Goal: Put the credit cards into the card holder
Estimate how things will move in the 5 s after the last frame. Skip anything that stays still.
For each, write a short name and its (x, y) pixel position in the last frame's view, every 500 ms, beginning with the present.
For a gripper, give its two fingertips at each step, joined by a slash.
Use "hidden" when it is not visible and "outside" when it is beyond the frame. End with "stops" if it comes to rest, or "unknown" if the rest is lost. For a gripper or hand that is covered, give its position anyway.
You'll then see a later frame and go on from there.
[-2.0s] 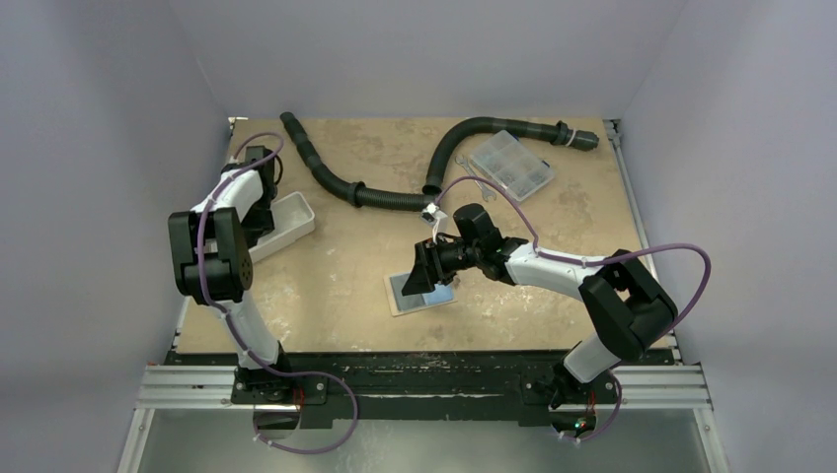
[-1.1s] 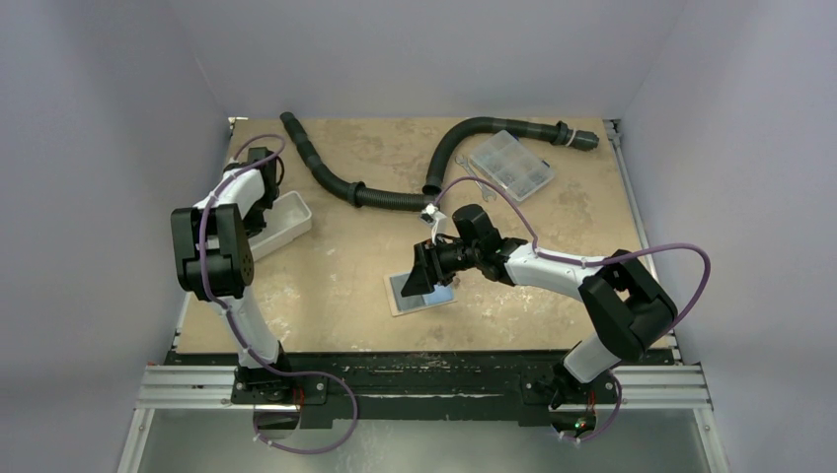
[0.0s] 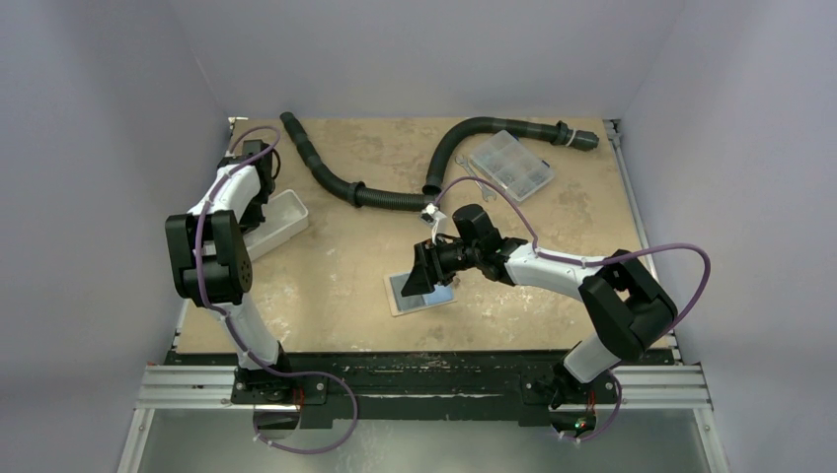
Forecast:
black credit card: hidden hidden hidden hidden hidden hidden hidden (276, 206) (406, 209) (438, 229) (448, 237)
robot's left gripper: (229, 236)/(235, 236) (229, 236)/(232, 236) (223, 240)/(243, 240) (223, 241)/(234, 241) (226, 240)/(229, 240) (229, 238)/(231, 238) (229, 230)/(231, 230) (262, 193)/(264, 192) (403, 214)/(404, 213) (434, 235)/(435, 235) (439, 239)/(439, 238)
robot's right gripper: (402, 292)/(413, 285) (402, 292)/(413, 285) (402, 292)/(413, 285) (402, 293)/(413, 286) (402, 293)/(413, 286) (402, 293)/(413, 286) (402, 293)/(413, 286) (404, 293)/(416, 286) (443, 247)/(452, 248) (458, 235)/(457, 237) (459, 239)/(459, 239)

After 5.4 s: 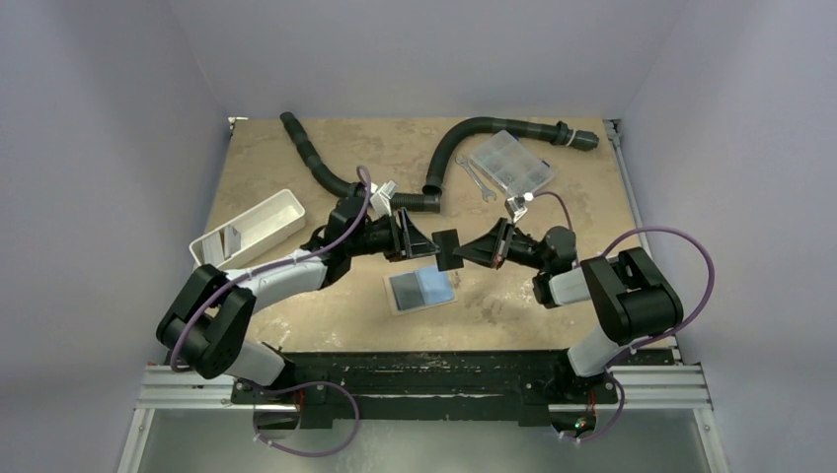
black credit card: (447, 250) (437, 288) (437, 291) (437, 293) (436, 296) (435, 295) (435, 294) (432, 290) (427, 282) stops
robot's left gripper: (431, 251)/(438, 248) (406, 285)/(409, 284) (402, 289)/(403, 289) stops
robot's right gripper: (455, 249)/(455, 249) (444, 285)/(444, 285) (445, 292)/(445, 292) (443, 290)/(443, 290) (441, 294)/(441, 294) (442, 292)/(442, 292) (442, 292)/(442, 292) (437, 287)/(437, 287) (432, 279)/(432, 279) stops

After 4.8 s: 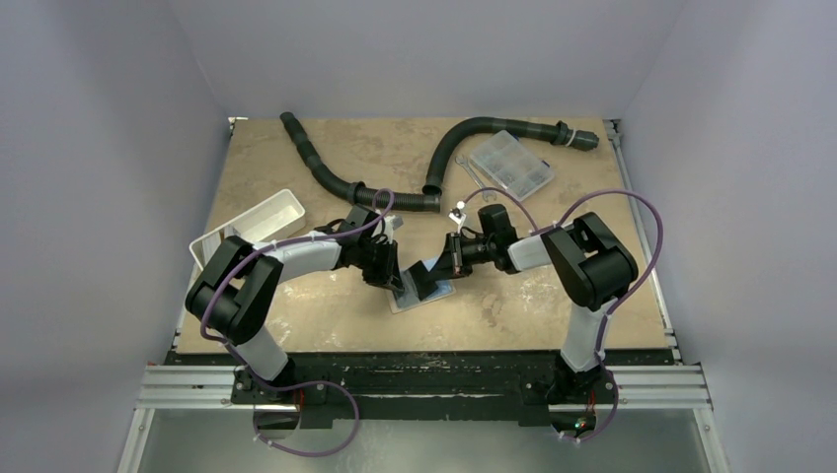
open card holder with blue sleeves: (420, 286) (420, 286) (420, 286) (420, 286) (422, 286) (425, 284) (433, 288) (438, 290) stops
robot's left gripper: (401, 289)/(402, 289) (401, 289)/(402, 289) (396, 287)/(402, 287) (377, 292)/(380, 291) (389, 298)/(391, 298) (392, 298)/(393, 298) (398, 295)/(400, 295) (389, 288)/(398, 286) (253, 218)/(293, 205) (217, 232)/(255, 225) (210, 242)/(236, 237)
robot's right gripper: (427, 277)/(427, 277) (429, 275)/(429, 275) (426, 279)/(426, 279) (424, 278)/(429, 279) (419, 285)/(419, 285) (413, 288)/(414, 288) (422, 291)/(430, 291) (423, 293)/(433, 293) (427, 285)/(446, 280) (419, 294)/(438, 284) (418, 296)/(436, 286)

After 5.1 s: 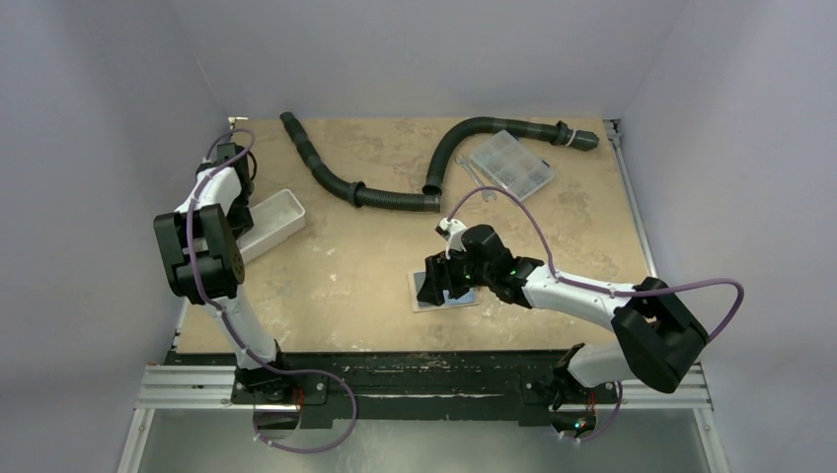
silver credit card: hidden hidden hidden hidden hidden hidden (399, 255) (427, 284) (432, 298) (437, 296) (445, 289)
robot's left gripper: (212, 242)/(232, 239) (218, 241)/(228, 239) (219, 237)/(224, 236) (221, 235)/(223, 235) (222, 227)/(224, 226) (235, 202)/(237, 201) (389, 243)/(390, 243) (423, 279)/(423, 279) (427, 289)/(427, 288) (429, 288)/(430, 288) (437, 283)/(438, 283)
robot's right gripper: (418, 296)/(436, 286) (417, 298)/(435, 287) (417, 299)/(434, 288) (417, 299)/(434, 288) (417, 299)/(434, 288) (421, 294)/(439, 285) (452, 274)/(462, 272) (463, 279)/(465, 279) stops

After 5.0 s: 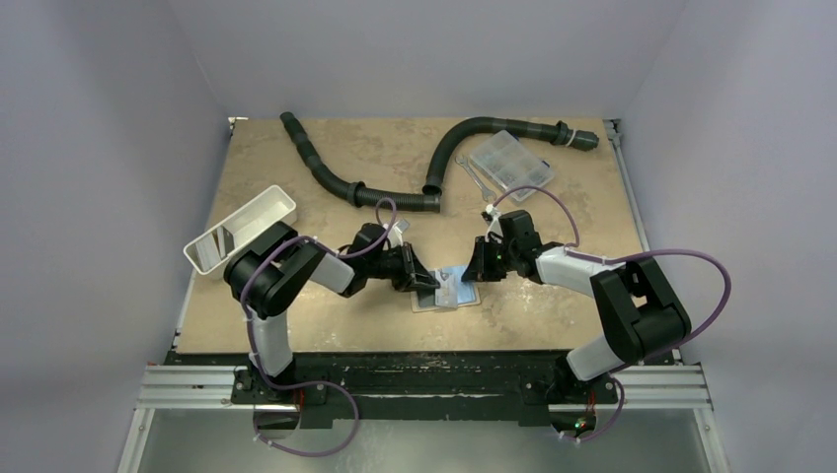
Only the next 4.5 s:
robot's left gripper: (438, 284)/(439, 283) (435, 281)/(436, 280) (442, 282)/(443, 282) (446, 281)/(447, 280) (449, 281)/(450, 280) (448, 280)/(451, 279) (449, 279)/(456, 278) (445, 277)/(460, 277) (441, 272)/(451, 273) (443, 282)/(444, 282)

